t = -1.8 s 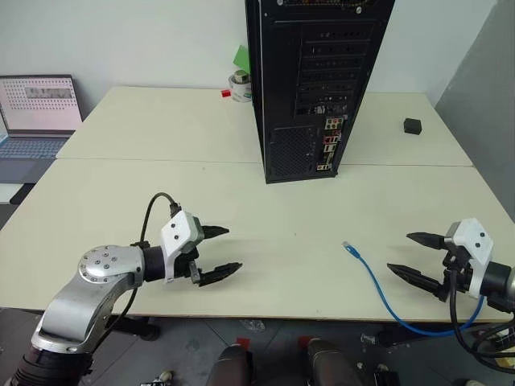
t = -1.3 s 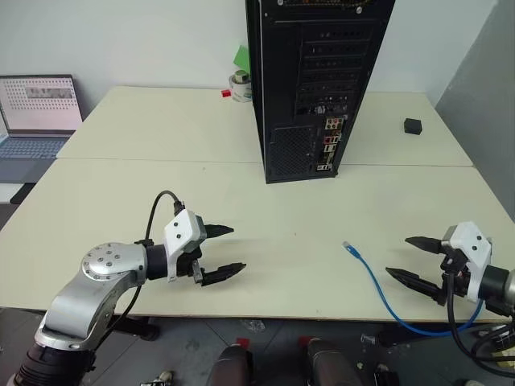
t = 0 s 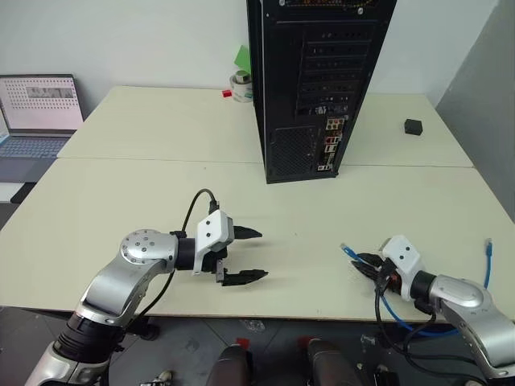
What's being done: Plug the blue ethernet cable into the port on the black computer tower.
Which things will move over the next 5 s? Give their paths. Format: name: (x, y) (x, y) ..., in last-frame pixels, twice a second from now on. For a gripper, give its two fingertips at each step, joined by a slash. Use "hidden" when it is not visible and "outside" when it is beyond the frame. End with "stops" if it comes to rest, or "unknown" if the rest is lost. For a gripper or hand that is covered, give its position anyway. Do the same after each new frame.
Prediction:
blue ethernet cable: (422, 294) (404, 281) (390, 279) (389, 279) (387, 277) (385, 262) (383, 258) (380, 257) (378, 257) (388, 239) (396, 227)
left gripper: (262, 235)/(269, 273) (278, 234)/(282, 269) (286, 242)/(286, 271) (286, 249)/(286, 266) (286, 252)/(285, 259) (287, 229)/(285, 237) (285, 222)/(283, 230) (284, 219)/(282, 230) (282, 217)/(282, 232) (273, 175)/(291, 201) (273, 149)/(301, 177)
right gripper: (356, 255)/(351, 261) (315, 251)/(315, 257) (297, 255)/(297, 261) (296, 252)/(295, 261) (298, 246)/(296, 263) (302, 229)/(293, 255) (292, 220)/(281, 242) (287, 219)/(279, 233) (286, 220)/(282, 225) (309, 181)/(304, 185) (328, 153)/(322, 156)

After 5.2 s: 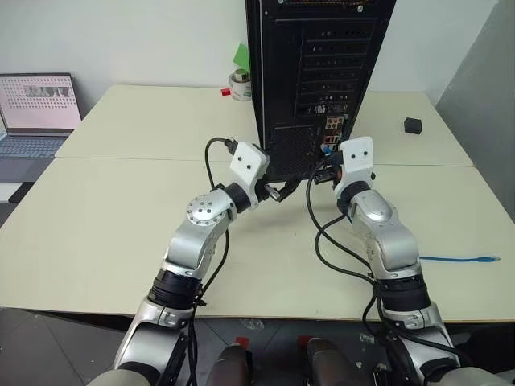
blue ethernet cable: (397, 227) (398, 225) (398, 224) (397, 223) (395, 222) (394, 221) (393, 221) stops
right gripper: (331, 150)/(324, 153) (336, 148)/(330, 150) (334, 145)/(327, 147) (333, 144)/(327, 146) (332, 144)/(326, 146) (332, 144)/(325, 146) (332, 143)/(326, 145) (332, 141)/(325, 143) (328, 140)/(322, 142) (335, 142)/(316, 150) (351, 150)/(326, 162)

